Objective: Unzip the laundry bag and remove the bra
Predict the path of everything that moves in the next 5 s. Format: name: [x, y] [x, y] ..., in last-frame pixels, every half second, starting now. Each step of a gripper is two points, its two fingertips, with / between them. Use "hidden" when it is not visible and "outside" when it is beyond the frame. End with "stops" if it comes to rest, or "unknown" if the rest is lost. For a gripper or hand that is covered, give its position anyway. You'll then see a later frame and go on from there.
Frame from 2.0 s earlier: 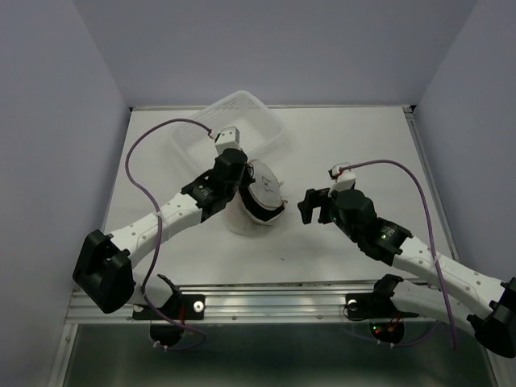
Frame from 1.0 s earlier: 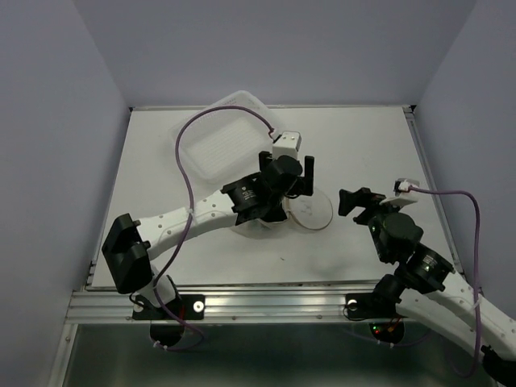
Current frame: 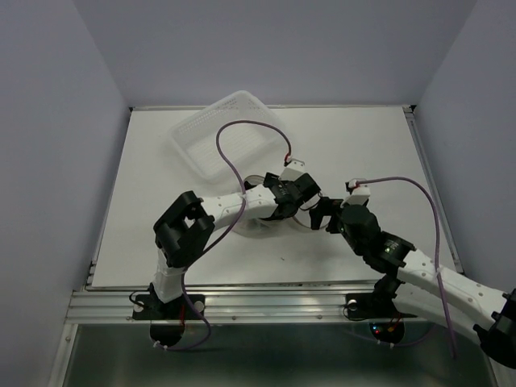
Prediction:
black bra: [264, 200] [261, 200] [256, 200] [262, 195] [257, 154] [225, 107] [229, 133] [237, 140] [241, 139] stops
robot's left gripper: [264, 199]/[282, 205] [268, 207]/[268, 207] [268, 202]/[268, 202] [272, 186]/[272, 186] [242, 129]/[242, 129] [216, 75]/[216, 75] [228, 113]/[228, 113] [228, 129]/[250, 128] [258, 123]/[286, 126] [277, 190]/[298, 199] [273, 205]/[291, 215]
robot's right gripper: [310, 210]/[336, 209] [310, 211]/[332, 212] [292, 220]/[304, 218] [305, 216]/[317, 219] [311, 221]/[325, 224] [311, 222]/[325, 224] [312, 223]/[326, 226] [311, 222]/[326, 224] [312, 221]/[327, 223] [314, 224]/[328, 226] [317, 222]/[331, 226]

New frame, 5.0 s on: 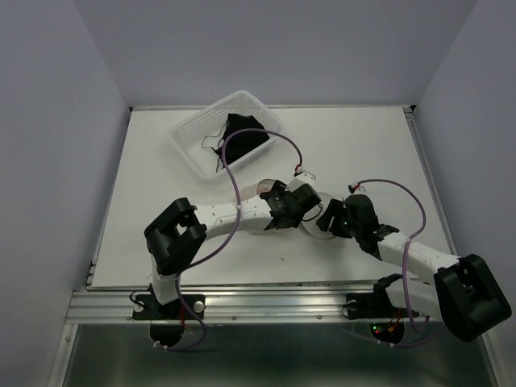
pink bra: [265, 206] [265, 206] [265, 205] [265, 205] [267, 196] [275, 165] [225, 114] [226, 126] [229, 143] stops
robot's left gripper: [273, 205]/[291, 215] [273, 205]/[288, 214] [273, 206]/[290, 217] [276, 210]/[279, 212] [282, 202]/[282, 202] [263, 138]/[263, 138] [212, 81]/[212, 81] [223, 112]/[223, 112] [196, 135]/[222, 132] [192, 141]/[220, 137] [175, 172]/[204, 167]
robot's right gripper: [317, 222]/[331, 226] [318, 221]/[331, 225] [318, 221]/[331, 225] [317, 222]/[331, 226] [318, 222]/[331, 226] [318, 222]/[331, 226] [317, 223]/[330, 226] [317, 223]/[330, 226] [319, 220]/[334, 223] [342, 210]/[355, 215] [345, 218]/[352, 221]

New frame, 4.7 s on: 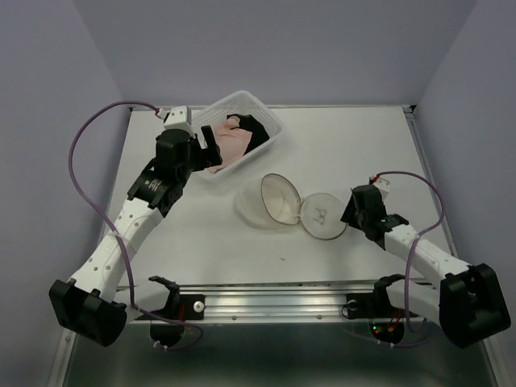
white mesh laundry bag: [288, 206] [289, 205] [296, 196] [298, 186] [292, 186] [287, 190] [285, 193] stops
robot's left gripper: [191, 153]/[218, 148] [172, 175]/[200, 169] [166, 172]/[194, 165] [171, 172]/[198, 167] [191, 174]/[212, 171] [200, 175]/[218, 173] [200, 176]/[218, 174] [199, 176]/[216, 174] [162, 174]/[189, 167] [118, 195]/[147, 181] [117, 203]/[146, 189]
robot's right gripper: [345, 214]/[357, 218] [345, 218]/[350, 219] [351, 199]/[351, 199] [348, 168]/[348, 168] [319, 164]/[319, 164] [286, 180]/[286, 180] [274, 198]/[277, 196] [268, 181]/[285, 173] [329, 166]/[359, 165] [383, 171]/[414, 180] [378, 173]/[410, 180]

